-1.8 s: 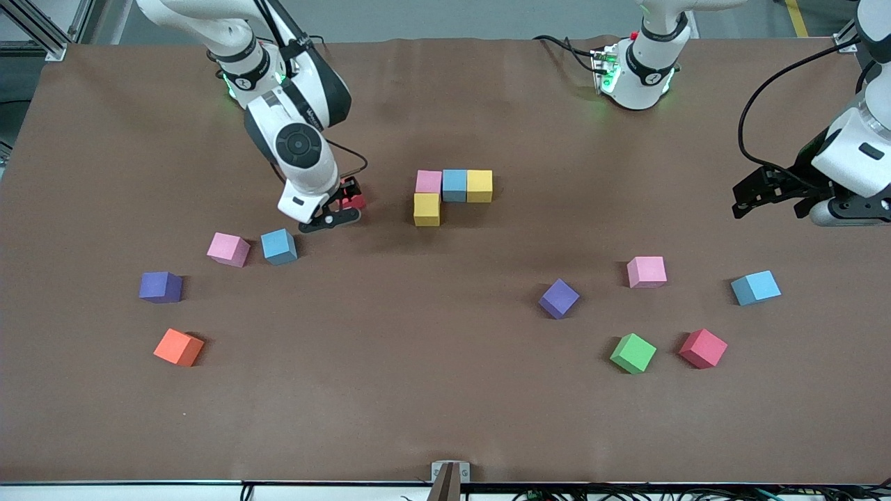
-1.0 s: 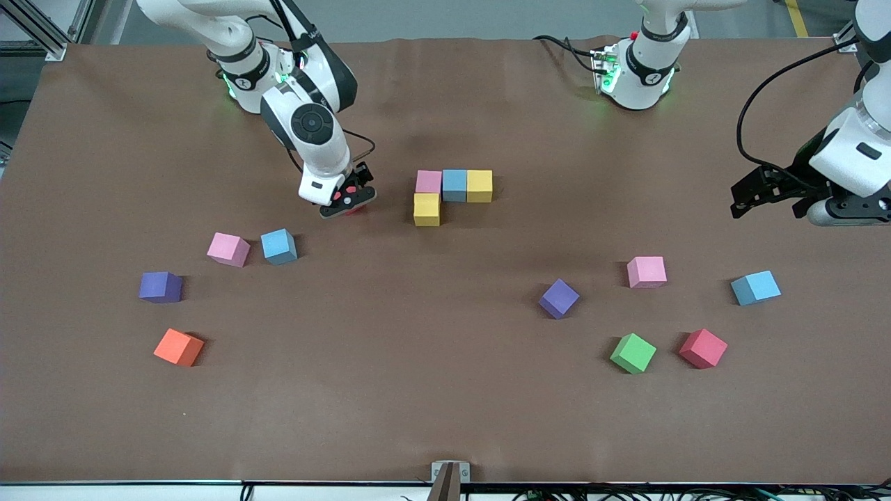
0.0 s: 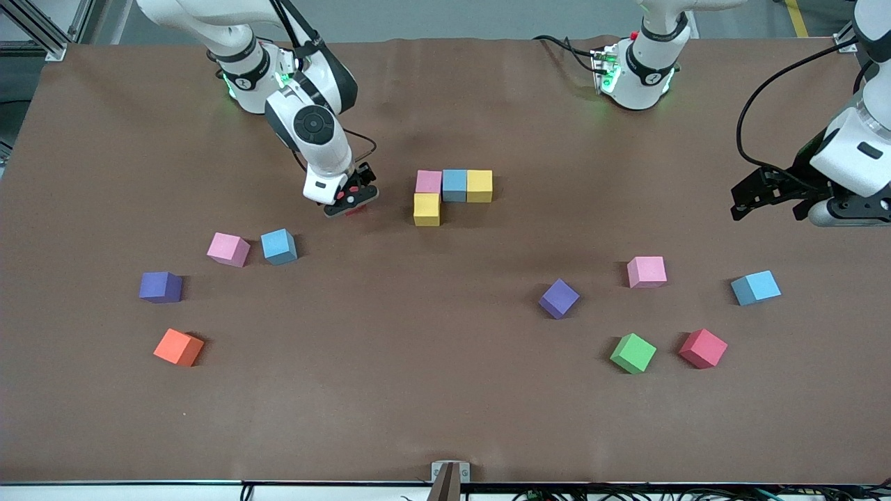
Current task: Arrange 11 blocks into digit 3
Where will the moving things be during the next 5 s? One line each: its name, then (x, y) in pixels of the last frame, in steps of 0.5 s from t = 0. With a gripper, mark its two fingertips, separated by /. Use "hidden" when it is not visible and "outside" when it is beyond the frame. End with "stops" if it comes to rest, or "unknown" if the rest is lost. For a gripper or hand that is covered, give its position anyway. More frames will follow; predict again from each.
red block: (354, 199) (354, 199) (354, 199) (347, 213) (353, 243) (385, 257) (416, 257) (424, 253) (429, 250) stops
robot's left gripper: (736, 216)/(793, 216) (736, 217)/(793, 216) (736, 217)/(793, 216) (736, 217)/(793, 216) (737, 218)/(795, 217) (731, 221)/(788, 220) (731, 222)/(788, 219) (709, 222)/(764, 219) (692, 242)/(744, 239) (687, 259)/(738, 257) (680, 261)/(730, 260)
robot's right gripper: (332, 202)/(364, 187) (333, 201)/(362, 188) (338, 200)/(358, 191) (331, 212)/(350, 205) (332, 238)/(354, 233) (372, 258)/(394, 257) (406, 248)/(427, 249) (412, 246)/(433, 246) (416, 242)/(436, 242) stops

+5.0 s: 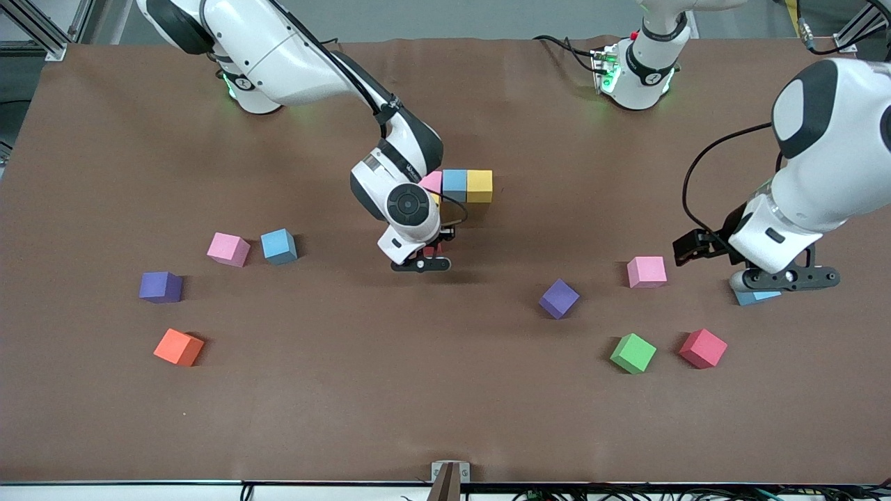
purple block: (558, 299) (558, 299) (558, 299) (558, 299) (558, 299) (558, 299) (558, 299) (558, 299) (548, 293) (530, 283) (505, 267)
robot's left gripper: (679, 262)/(729, 260) (671, 274)/(719, 272) (669, 266)/(718, 265) (641, 275)/(686, 270) (590, 302)/(625, 283) (569, 306)/(597, 281) (551, 318)/(574, 289) (552, 314)/(574, 286) (552, 311)/(566, 293) (538, 301)/(549, 283) (506, 278)/(511, 257)
robot's right gripper: (417, 238)/(438, 238) (416, 237)/(437, 236) (415, 235)/(436, 235) (414, 235)/(436, 234) (405, 233)/(440, 232) (375, 254)/(415, 256) (282, 269)/(323, 275) (258, 256)/(296, 246) (259, 258)/(292, 242) (258, 256)/(291, 240) (265, 252)/(290, 241)

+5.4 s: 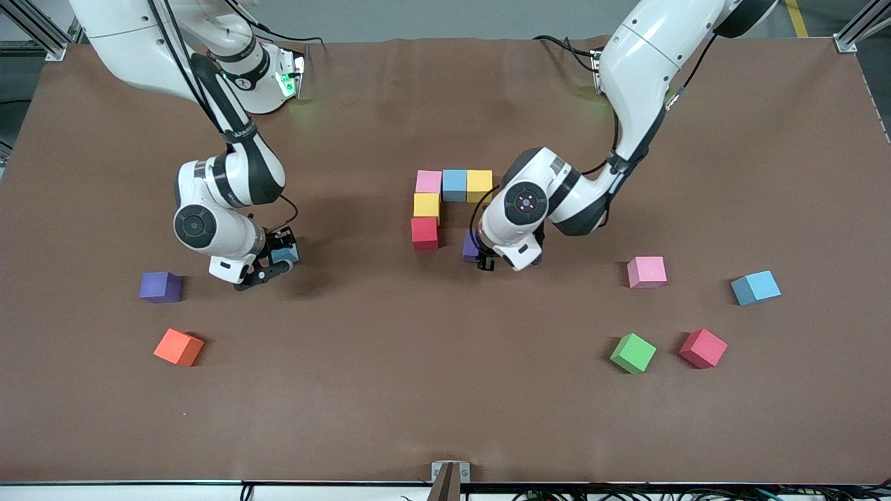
light blue block: (283, 252) (289, 274) (355, 279) (407, 278) (424, 270) (426, 268) stops
purple block: (476, 246) (459, 237) (456, 236) stops
robot's left gripper: (478, 258)/(480, 237) (463, 246)/(462, 226) (456, 238)/(454, 218) (460, 246)/(459, 226) (457, 246)/(456, 226) (457, 246)/(456, 226) (456, 247)/(455, 227) (456, 249)/(454, 224) (456, 253)/(455, 219) (475, 259)/(476, 223) (544, 309)/(552, 271)
robot's right gripper: (269, 253)/(288, 245) (274, 273)/(294, 268) (351, 279)/(372, 277) (400, 272)/(420, 272) (418, 261)/(438, 261) stops

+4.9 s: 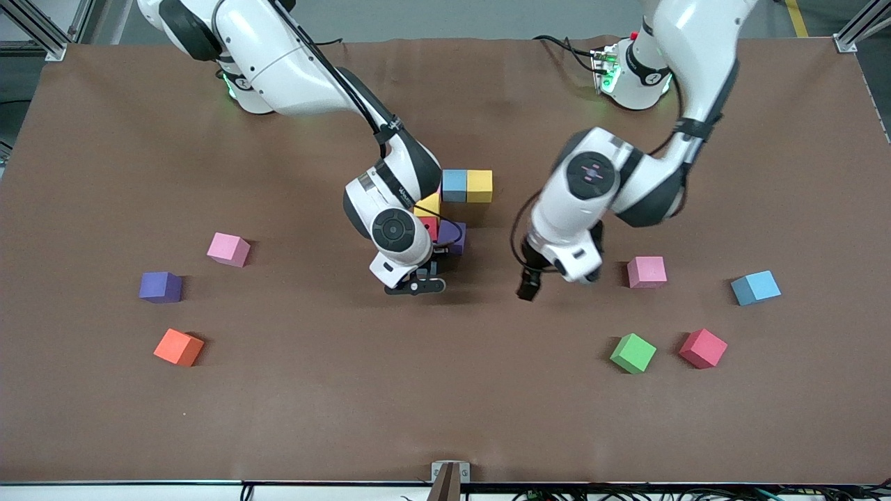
green block: (632, 354) (632, 354) (632, 354) (632, 354) (630, 353) (628, 352) (605, 336) (561, 301) (526, 267) (499, 241) (490, 233)
robot's left gripper: (523, 295)/(529, 257) (589, 339)/(603, 303) (620, 356)/(642, 325) (640, 375)/(659, 343) (637, 374)/(656, 343) (632, 368)/(643, 348) (609, 352)/(617, 331) (573, 315)/(574, 292) (533, 275)/(531, 253) (504, 248)/(501, 228) (497, 241)/(494, 222)
robot's right gripper: (414, 258)/(434, 257) (415, 257)/(434, 256) (415, 257)/(435, 255) (417, 255)/(437, 253) (413, 254)/(441, 251) (399, 267)/(435, 265) (290, 299)/(330, 308) (204, 309)/(245, 315) (167, 324)/(207, 330) (153, 339)/(193, 344) (142, 346)/(180, 354)

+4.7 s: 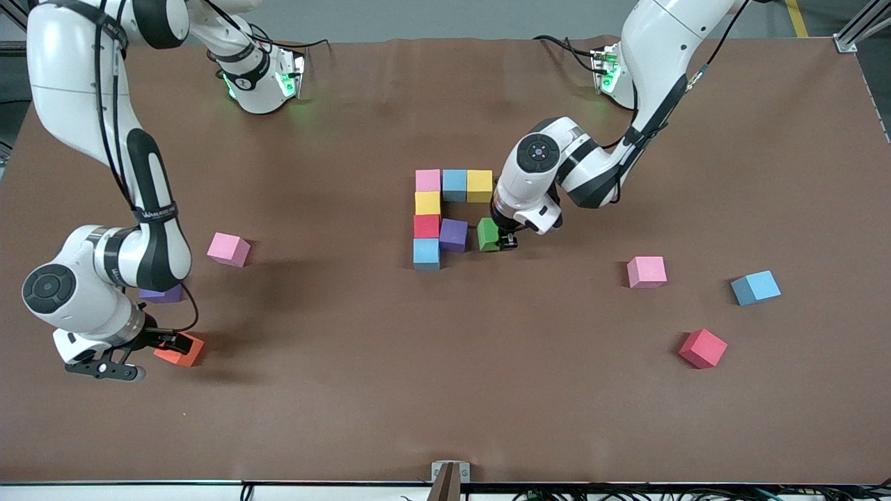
orange block: (178, 348) (178, 348) (178, 348) (179, 348) (189, 350) (212, 352) (267, 343) (328, 329) (376, 303) (388, 296) (400, 292)
robot's right gripper: (143, 345)/(184, 351) (145, 346)/(183, 353) (150, 346)/(187, 354) (158, 351)/(187, 357) (162, 354)/(182, 358) (187, 359)/(208, 360) (245, 354)/(267, 352) (313, 335)/(334, 329) (362, 302)/(383, 298) (371, 297)/(391, 295) (385, 290)/(405, 289)

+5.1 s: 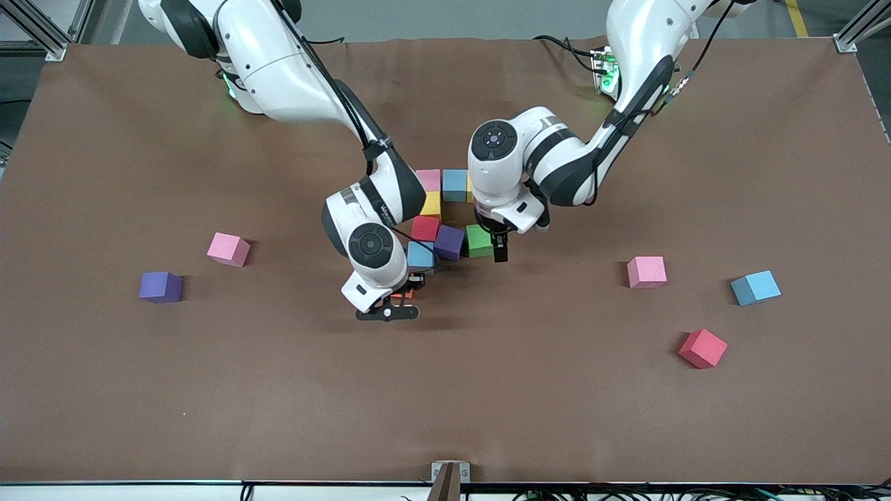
orange block: (402, 291) (411, 288) (419, 285) (423, 284) stops
pink block: (646, 271) (646, 271) (646, 271) (646, 271) (646, 271) (646, 271) (646, 271) (646, 271) (646, 271) (645, 278) (643, 291)
robot's left gripper: (500, 257)/(496, 222) (536, 281)/(541, 242) (593, 311)/(616, 276) (618, 323)/(655, 301) (648, 326)/(691, 316) (664, 322)/(707, 316) (659, 307)/(698, 302) (644, 293)/(680, 289) (634, 285)/(670, 283) (637, 278)/(665, 276) (633, 303)/(653, 295)
robot's right gripper: (387, 289)/(407, 288) (399, 287)/(419, 286) (406, 284)/(426, 284) (411, 283)/(430, 283) (411, 288)/(431, 286) (412, 293)/(432, 290) (413, 292)/(432, 290) (409, 291)/(440, 287) (371, 305)/(412, 303) (217, 317)/(262, 328) (81, 307)/(130, 313)

